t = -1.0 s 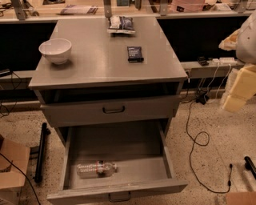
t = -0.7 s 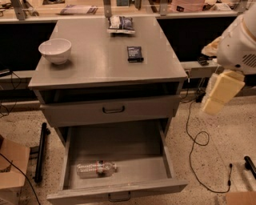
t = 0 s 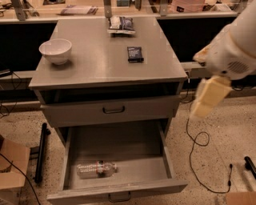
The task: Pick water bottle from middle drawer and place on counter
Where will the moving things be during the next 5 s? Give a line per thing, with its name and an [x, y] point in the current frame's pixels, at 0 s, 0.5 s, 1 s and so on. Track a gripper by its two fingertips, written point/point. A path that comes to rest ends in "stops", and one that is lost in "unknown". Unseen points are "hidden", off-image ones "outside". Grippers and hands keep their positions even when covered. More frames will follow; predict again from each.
robot gripper with yellow fingers: [194, 118]/[194, 58] [166, 131]/[163, 76] [154, 137]/[151, 84] [143, 146]/[140, 97] [124, 161]/[122, 118] [118, 165]/[117, 123] [112, 169]/[112, 130] [106, 174]/[106, 140] [100, 177]/[102, 147] [98, 179]/[102, 150] [96, 178]/[102, 152]

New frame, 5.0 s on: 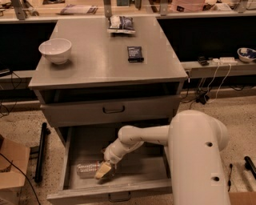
clear plastic water bottle: [97, 169] [95, 171] [95, 174] [98, 163] [102, 148] [108, 125] [110, 101] [104, 73] [102, 68] [100, 66] [102, 62]
robot gripper with yellow fingers: [96, 178]/[102, 152] [95, 180]/[98, 163] [96, 182]/[98, 167] [99, 172]/[102, 156] [105, 157]/[106, 140] [113, 135]/[112, 116] [116, 111]/[114, 91] [112, 82]/[109, 59] [112, 78]/[108, 55] [111, 75]/[106, 52] [112, 70]/[107, 49]

